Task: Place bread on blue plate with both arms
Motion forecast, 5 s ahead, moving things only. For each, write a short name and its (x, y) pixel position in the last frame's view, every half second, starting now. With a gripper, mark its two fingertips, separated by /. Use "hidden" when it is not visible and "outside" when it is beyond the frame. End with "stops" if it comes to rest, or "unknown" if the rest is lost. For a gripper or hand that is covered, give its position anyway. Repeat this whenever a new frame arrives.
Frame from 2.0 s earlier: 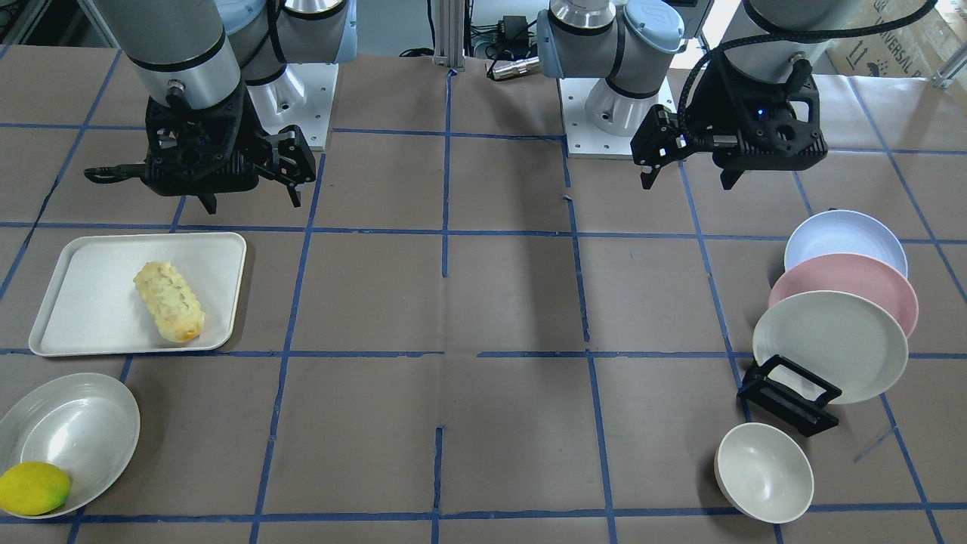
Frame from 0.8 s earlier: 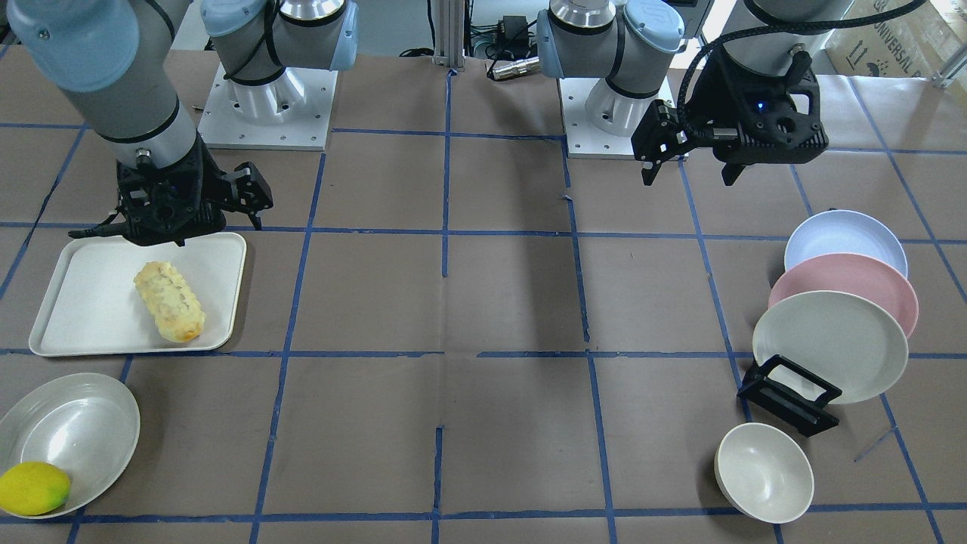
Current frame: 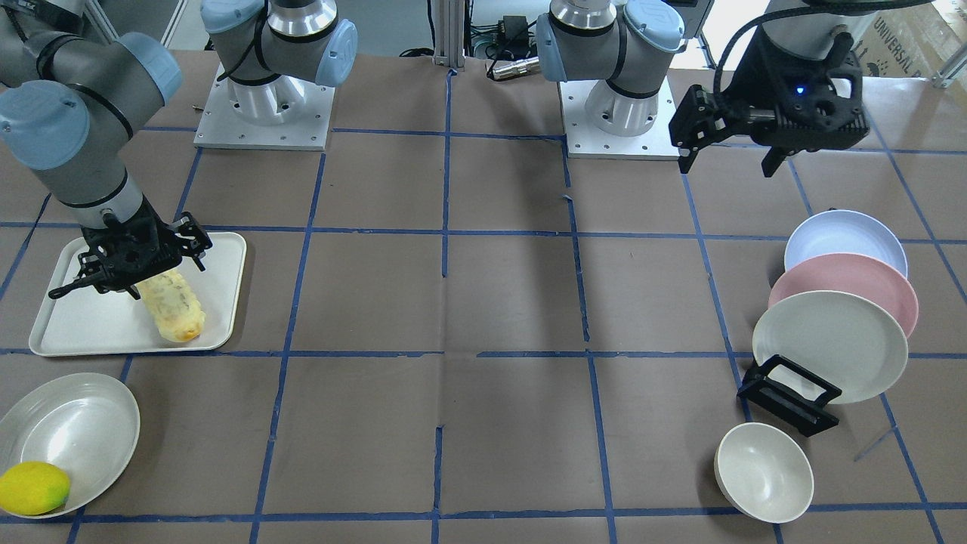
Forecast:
yellow bread loaf: (169, 301) (169, 301) (169, 301) (169, 301) (169, 301) (169, 301) (169, 301) (168, 303) (165, 302) (162, 299) (170, 278)
blue plate: (846, 258) (846, 258) (846, 258) (846, 258) (846, 258) (846, 258) (846, 258) (846, 258) (854, 250) (866, 237) (870, 187)
robot's left gripper: (763, 173)/(686, 170) (850, 174)/(784, 177) (934, 167)/(877, 173) outside/(929, 202) (961, 245)/(916, 239) (930, 270)/(892, 262) (914, 272)/(882, 264) (894, 268)/(879, 265) (897, 264)/(894, 263) (922, 245)/(920, 244) (932, 191)/(930, 191)
robot's right gripper: (198, 266)/(138, 292) (185, 289)/(125, 315) (194, 297)/(138, 322) (194, 295)/(138, 319) (195, 294)/(140, 316) (202, 289)/(149, 311) (205, 287)/(152, 310) (192, 295)/(157, 310) (172, 305)/(162, 309) (169, 300)/(161, 303) (179, 278)/(171, 281)

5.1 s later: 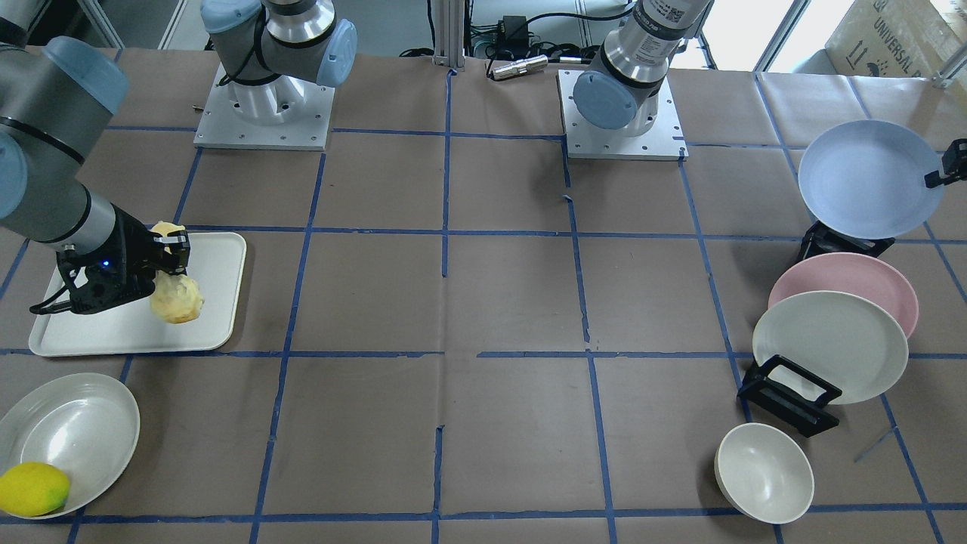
yellow bread loaf: (171, 275) (197, 254) (223, 232) (244, 218) (256, 242) (296, 277) (340, 313) (408, 355) (443, 371) (462, 375) (466, 375)
blue plate: (870, 180) (777, 216) (684, 253) (586, 296) (501, 349) (481, 362) (462, 375) stops
robot's left gripper: (931, 181)/(928, 180) (890, 154)/(887, 153) (774, 236)/(772, 236) (640, 305)/(637, 305) (542, 358)/(539, 358) (519, 365)/(506, 364) (647, 324)/(593, 328) (728, 205)/(663, 212) (725, 194)/(650, 197) (737, 186)/(662, 190) (739, 183)/(664, 188)
robot's right gripper: (183, 273)/(175, 275) (237, 230)/(228, 233) (265, 212)/(255, 214) (247, 222)/(237, 224) (268, 239)/(258, 240) (304, 255)/(294, 256) (341, 307)/(332, 308) (406, 353)/(397, 355) (446, 365)/(438, 367) (462, 370)/(446, 375) (486, 371)/(428, 389)

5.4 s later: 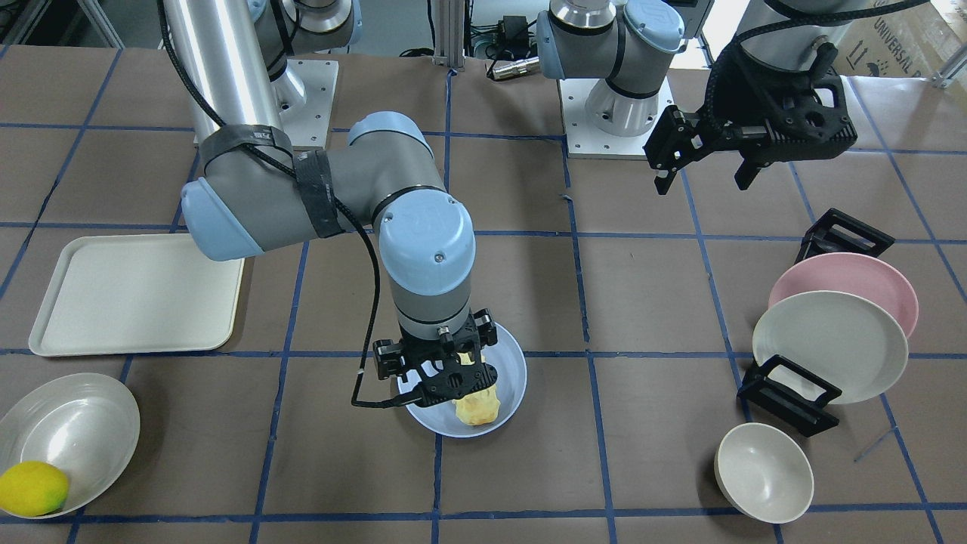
robot's right gripper: (468, 355)/(406, 374) (367, 316)/(297, 332) (253, 245)/(179, 255) (231, 228)/(159, 237) (234, 210)/(160, 218) (243, 223)/(167, 233) (262, 219)/(185, 232) (269, 215)/(192, 229) (280, 214)/(203, 228) (290, 210)/(215, 225) (299, 209)/(224, 223)

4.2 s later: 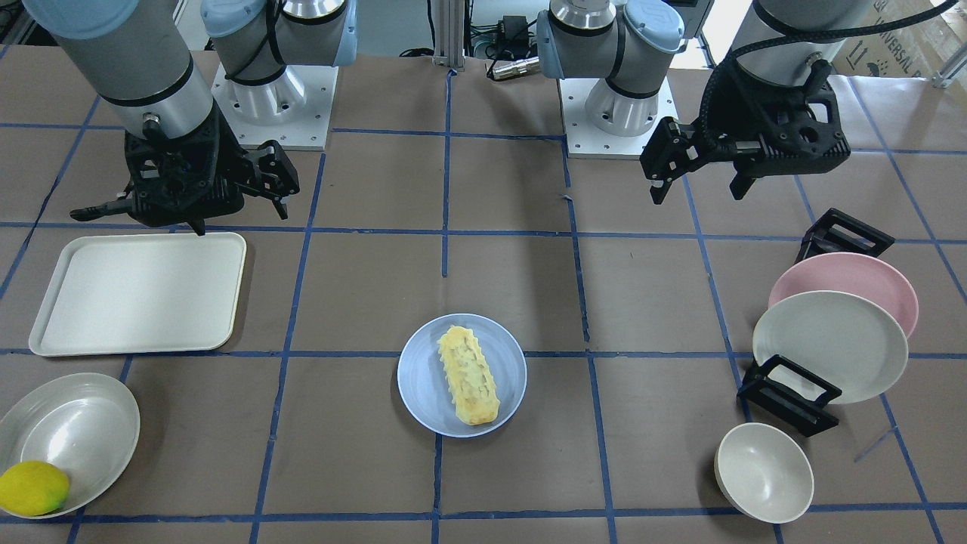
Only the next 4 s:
robot's right gripper: (282, 213)/(206, 228) (297, 209)/(221, 224) stops

